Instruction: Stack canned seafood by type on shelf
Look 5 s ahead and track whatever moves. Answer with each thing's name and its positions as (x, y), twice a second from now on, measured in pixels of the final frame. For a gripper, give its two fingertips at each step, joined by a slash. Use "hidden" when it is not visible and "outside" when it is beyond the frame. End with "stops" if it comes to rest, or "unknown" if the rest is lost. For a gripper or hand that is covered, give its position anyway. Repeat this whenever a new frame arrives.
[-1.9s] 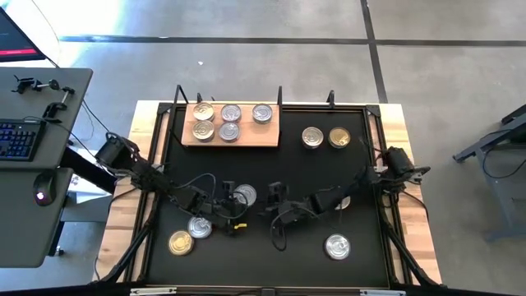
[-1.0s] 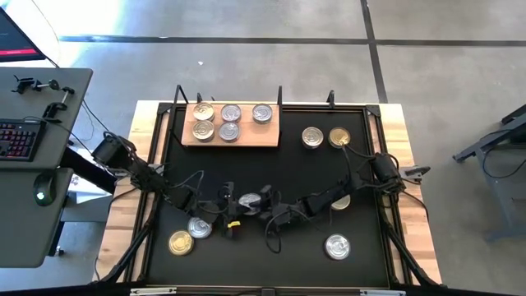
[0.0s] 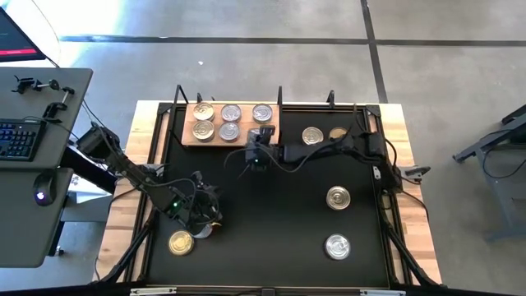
left gripper: (219, 188)/(225, 209) (224, 190)/(225, 210) (228, 191)/(225, 211) (238, 177)/(237, 197) (254, 150)/(258, 169) (261, 138)/(265, 156) (262, 136)/(264, 151) (263, 139)/(265, 153) (265, 143)/(267, 157) stops
right gripper: (256, 130)/(255, 146) (269, 160)/(266, 178) (281, 189)/(278, 210) (306, 208)/(300, 228) (331, 207)/(321, 226) (326, 203)/(317, 221) (325, 200)/(314, 217) (324, 198)/(312, 214) (323, 192)/(309, 205) (323, 186)/(310, 198) (332, 168)/(317, 179)

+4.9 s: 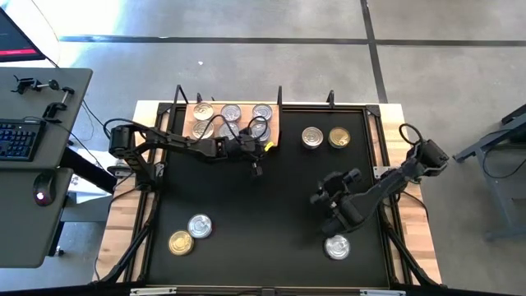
pale gold can: (312, 137) (312, 137) (312, 137) (298, 166) (271, 181) (233, 192) (219, 214) (226, 205) (233, 194) (235, 188) (234, 178)
left gripper: (265, 143)/(267, 157) (265, 143)/(267, 157) (265, 143)/(267, 157) (256, 173)/(258, 191) (243, 191)/(246, 211) (227, 195)/(233, 215) (218, 204)/(222, 224) (221, 197)/(229, 215) (225, 190)/(239, 204) (227, 185)/(241, 198) (225, 176)/(241, 187)
right gripper: (333, 173)/(318, 184) (326, 145)/(314, 158) (311, 129)/(307, 146) (299, 157)/(296, 175) (274, 172)/(270, 191) (255, 174)/(252, 192) (274, 185)/(272, 194) stops

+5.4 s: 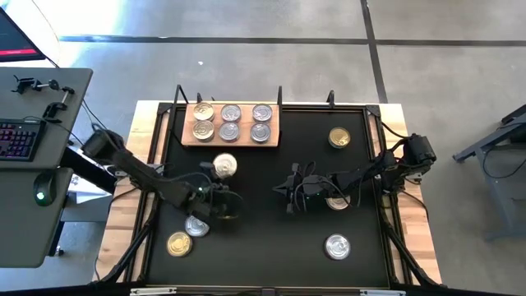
pale gold can: (224, 165) (213, 136) (202, 108) stops
pink can with silver lid: (196, 224) (196, 224) (196, 224) (196, 224) (196, 224) (196, 224) hidden (239, 184) (239, 184) (239, 185) (242, 181)
left gripper: (216, 165)/(232, 174) (209, 132)/(221, 145) (201, 99)/(210, 116) (201, 99)/(210, 118) (202, 131)/(209, 153) (206, 190)/(206, 214) (219, 195)/(219, 217) (236, 176)/(242, 194) (234, 177)/(244, 193) (233, 179)/(245, 194) (235, 176)/(248, 190)

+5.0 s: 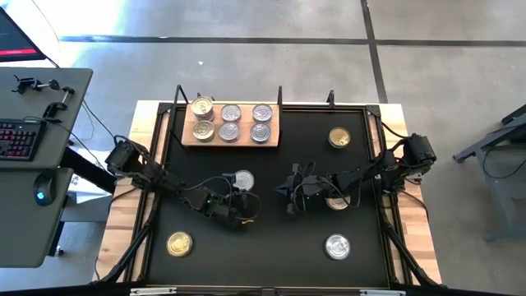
pink can with silver lid: (242, 181) (240, 187) (237, 158) (234, 128) (231, 111) stops
yellow gold can: (179, 243) (179, 243) (179, 243) (179, 243) (179, 243) (179, 243) (179, 243) (179, 243) (179, 243) (179, 243) (190, 233)
left gripper: (235, 176)/(248, 190) (233, 182)/(246, 196) (231, 151)/(242, 167) (229, 121)/(238, 138) (227, 102)/(235, 120) (227, 102)/(235, 119) (226, 101)/(236, 121) (229, 122)/(235, 145) (213, 172)/(213, 195) (191, 217)/(186, 238) (194, 222)/(186, 241)

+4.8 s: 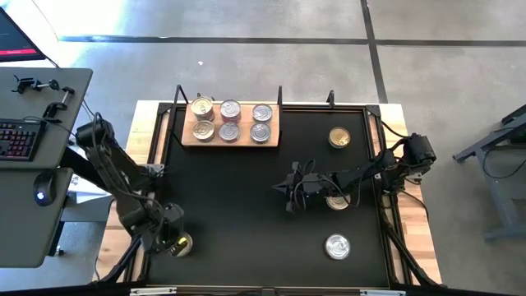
yellow gold can: (179, 243) (205, 217) (219, 196) (221, 194) (224, 191) (228, 187) (240, 179) (254, 160) (255, 156) (245, 171) (236, 178)
left gripper: (186, 231)/(175, 251) (206, 207)/(202, 226) (216, 187)/(223, 206) (216, 187)/(225, 204) (218, 186)/(229, 200) (219, 184)/(233, 197) (232, 176)/(246, 188) (248, 154)/(259, 169) (254, 147)/(259, 165) (244, 162)/(248, 180) (234, 169)/(238, 187)

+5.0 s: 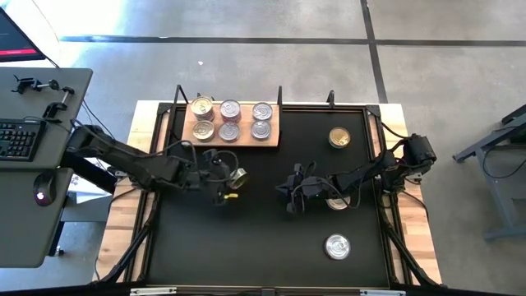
yellow gold can: (236, 178) (243, 171) (250, 173) (262, 183) (249, 185) (249, 192) (252, 188) (269, 193) stops
left gripper: (234, 169)/(238, 187) (242, 163)/(247, 180) (249, 165)/(252, 181) (260, 177)/(259, 190) (245, 177)/(246, 191) (242, 184)/(242, 202) (244, 179)/(247, 200) (245, 191)/(245, 208) (256, 197)/(253, 206) (270, 194)/(265, 197) (272, 187)/(268, 197)
right gripper: (275, 186)/(275, 189) (277, 186)/(276, 189) (277, 187)/(276, 192) (273, 188)/(272, 200) (261, 180)/(259, 196) (255, 184)/(256, 196) (257, 183)/(256, 192) (271, 186)/(272, 196) (275, 185)/(275, 194) stops

